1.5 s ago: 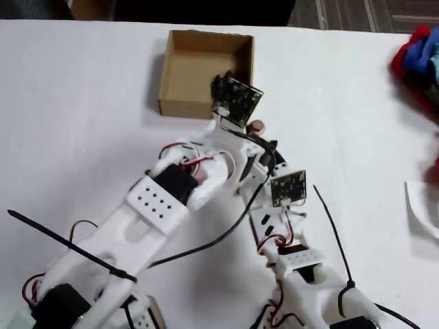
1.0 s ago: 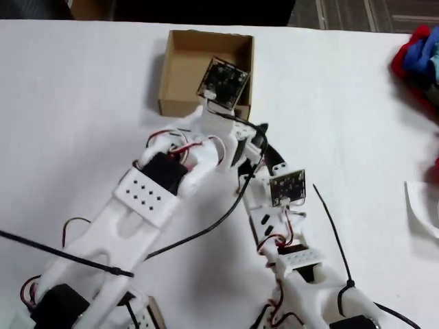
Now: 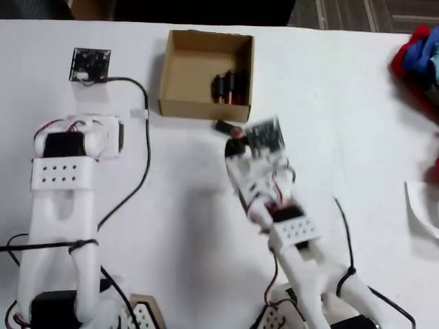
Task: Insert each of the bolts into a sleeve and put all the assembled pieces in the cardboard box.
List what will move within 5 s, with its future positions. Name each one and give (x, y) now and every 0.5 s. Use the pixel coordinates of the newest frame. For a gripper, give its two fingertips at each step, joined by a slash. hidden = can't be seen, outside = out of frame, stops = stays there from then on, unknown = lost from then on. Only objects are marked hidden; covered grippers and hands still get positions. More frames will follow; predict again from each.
copper bolt: (237, 135) hidden hidden hidden (206, 73) (207, 80) hidden hidden hidden hidden hidden
left gripper: (98, 118)/(126, 121) (104, 136)/(127, 139) (110, 154)/(129, 157) stops
right gripper: (230, 141)/(244, 138) (237, 102)/(250, 99) (243, 63)/(255, 61) (216, 68)/(228, 66) (201, 74)/(212, 71) (202, 80)/(213, 77) (201, 84)/(215, 80) (204, 90)/(220, 85) (212, 102)/(228, 93) (220, 115)/(235, 103) (223, 126)/(237, 112)

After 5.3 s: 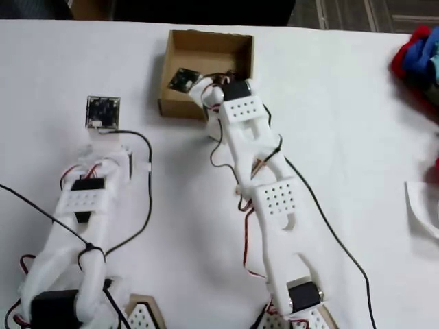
right gripper: (222, 127)/(236, 113) (219, 133)/(233, 119) (215, 139)/(230, 124) (214, 140)/(229, 125) (219, 141)/(233, 126) (220, 142)/(233, 127) (219, 142)/(233, 127) (220, 142)/(233, 128) (223, 141)/(234, 129) (226, 140)/(235, 130) (240, 131)/(248, 122)

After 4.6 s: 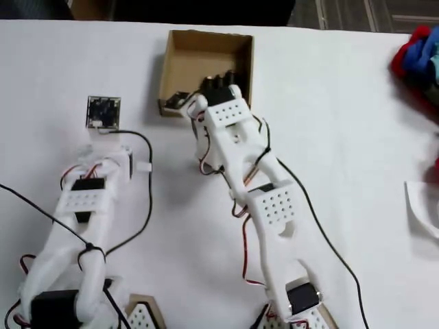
copper bolt: (252, 175) (252, 175) (252, 175) (252, 175) (252, 175) (252, 175) (253, 176) (258, 180) (259, 181) stops
black sleeve: hidden hidden hidden hidden hidden (353, 56) (358, 58) (359, 60) (356, 62) (353, 65) (353, 65)
left gripper: (110, 155)/(130, 158) (111, 155)/(130, 158) (111, 154)/(131, 158) (123, 153)/(141, 157) (177, 147)/(193, 155) (225, 145)/(240, 157) (245, 157)/(260, 169) (248, 162)/(263, 174) (253, 166)/(268, 178) (259, 170)/(272, 182) (260, 174)/(270, 184)
right gripper: (227, 140)/(235, 130) (243, 129)/(251, 120) (259, 118)/(268, 110) (279, 105)/(288, 98) (314, 80)/(327, 80) (343, 62)/(360, 66) (348, 64)/(366, 68) (349, 65)/(366, 69) (346, 67)/(363, 71) (343, 69)/(359, 73) (343, 69)/(359, 73)

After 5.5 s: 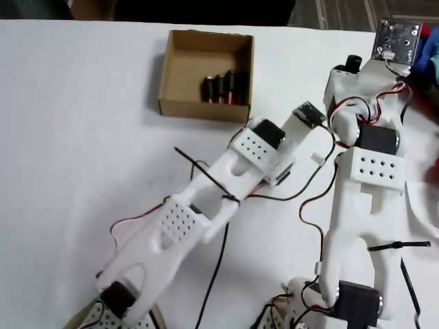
copper bolt: (264, 180) hidden hidden (234, 86) (195, 87) (170, 83) (167, 80) (187, 81) (211, 88) (219, 93) (220, 94)
black sleeve: (353, 65) (353, 65) (353, 65) (353, 65) (311, 62) (271, 68) (243, 94) (227, 120) (224, 128) stops
left gripper: (262, 175)/(269, 181) (250, 146)/(257, 152) (237, 118)/(245, 122) (232, 87)/(241, 90) (192, 80)/(201, 83) (165, 76)/(177, 80) (163, 74)/(177, 78) (182, 75)/(195, 79) (205, 82)/(218, 87) (213, 87)/(226, 91) (214, 88)/(227, 92)
right gripper: (343, 69)/(359, 73) (343, 69)/(359, 73) (343, 69)/(359, 73) (343, 69)/(359, 73) (302, 67)/(319, 70) (263, 73)/(279, 72) (235, 96)/(251, 93) (219, 121)/(235, 116) (216, 130)/(232, 125) stops

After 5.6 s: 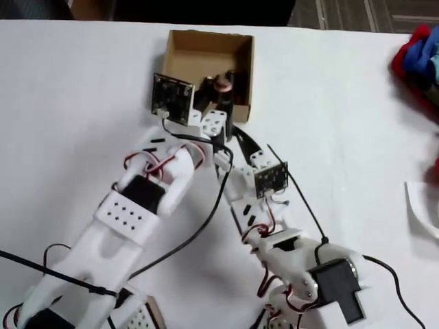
copper bolt: (222, 95) (223, 96) (224, 97) (224, 99) (223, 105) (223, 110) (224, 110) (225, 110) (222, 103) (213, 88) (205, 72)
black sleeve: (227, 130) (228, 131) (228, 133) (228, 134) (228, 134) (227, 133) (226, 127) (225, 120) (222, 109) (213, 90) (204, 71)
left gripper: (215, 88)/(228, 93) (217, 90)/(229, 94) (218, 91)/(230, 95) (219, 93)/(231, 97) (218, 101)/(230, 105) (212, 105)/(226, 109) (182, 96)/(209, 100) (153, 86)/(193, 91) (130, 92)/(176, 97) (115, 119)/(158, 124) (101, 146)/(141, 151)
right gripper: (219, 132)/(235, 127) (220, 133)/(235, 129) (220, 135)/(236, 131) (221, 136)/(236, 132) (220, 136)/(236, 132) (220, 135)/(235, 131) (219, 128)/(234, 125) (218, 122)/(233, 119) (214, 111)/(229, 108) (206, 92)/(220, 89) (199, 74)/(211, 71)

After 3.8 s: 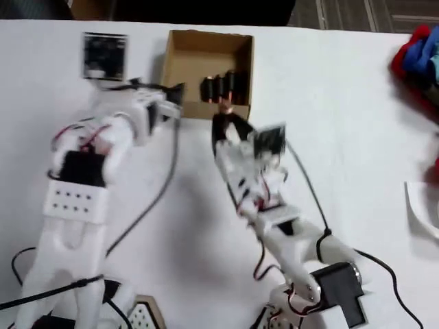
copper bolt: (225, 110) (217, 94) (208, 78) (202, 66) (202, 73) (199, 82) (195, 84) (196, 86) (196, 89) stops
black sleeve: (225, 117) (216, 98) (208, 79) (201, 64) (202, 71) (199, 80) (195, 83) (196, 85) (196, 88) stops
left gripper: (136, 81)/(182, 86) (121, 108)/(165, 113) (106, 135)/(148, 140) (95, 157)/(134, 162) (96, 159)/(133, 164) (96, 159)/(130, 164) (96, 159)/(130, 164) (96, 159)/(130, 164) (96, 159)/(130, 164) (94, 155)/(128, 161) (92, 160)/(126, 167)
right gripper: (217, 118)/(233, 115) (210, 100)/(224, 97) (202, 81)/(215, 78) (195, 67)/(208, 64) (196, 74)/(208, 71) (194, 82)/(205, 79) (189, 85)/(201, 81) (190, 87)/(202, 84) (195, 84)/(210, 80) (227, 69)/(243, 67) (266, 81)/(284, 81)

